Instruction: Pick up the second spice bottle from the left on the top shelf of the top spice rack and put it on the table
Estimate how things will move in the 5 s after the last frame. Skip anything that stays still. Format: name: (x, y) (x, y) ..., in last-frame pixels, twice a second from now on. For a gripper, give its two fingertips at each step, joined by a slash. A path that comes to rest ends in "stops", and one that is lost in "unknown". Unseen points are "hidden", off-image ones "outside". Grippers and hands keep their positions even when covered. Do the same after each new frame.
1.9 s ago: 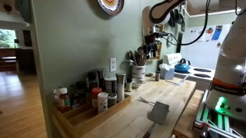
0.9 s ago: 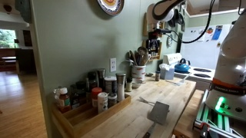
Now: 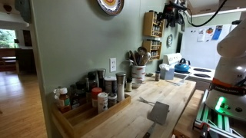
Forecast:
gripper: (167, 27)/(159, 26) (169, 18)/(162, 16) (169, 18)/(161, 16) (167, 14)/(160, 10) (162, 11)/(156, 6) (159, 12)/(153, 8) (159, 13)/(152, 10) (159, 14)/(152, 11) (158, 15)/(152, 13) (157, 14)/(153, 13) (159, 11)/(154, 10)

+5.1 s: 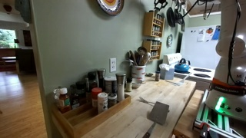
black-capped spice bottle: (156, 13) (157, 9) (160, 9) (163, 10) (164, 17) (163, 31) (161, 45) (159, 56) (158, 59) (155, 64) (152, 71)
gripper: (159, 11)/(155, 9) (160, 7)/(156, 5) (164, 5)/(160, 3) (167, 8)/(163, 6) (167, 14)/(163, 13) (165, 28)/(162, 28) (164, 47)/(160, 47) (160, 53)/(156, 53) (160, 56)/(156, 56) (157, 60)/(153, 61) (154, 67)/(150, 68)

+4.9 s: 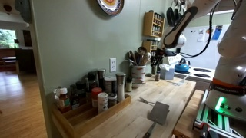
black-capped spice bottle: (153, 70) (150, 74) (150, 74) (152, 74) (153, 74) (154, 75) (153, 77) stops
gripper: (155, 66)/(151, 66) (150, 70)/(147, 71) (151, 70)/(148, 71) (153, 71)/(150, 72) (156, 72)/(153, 73) (155, 70)/(153, 71) (154, 73)/(151, 73) (153, 75)/(151, 76) (154, 74)/(150, 76) (160, 79)/(156, 81) (164, 77)/(159, 78)

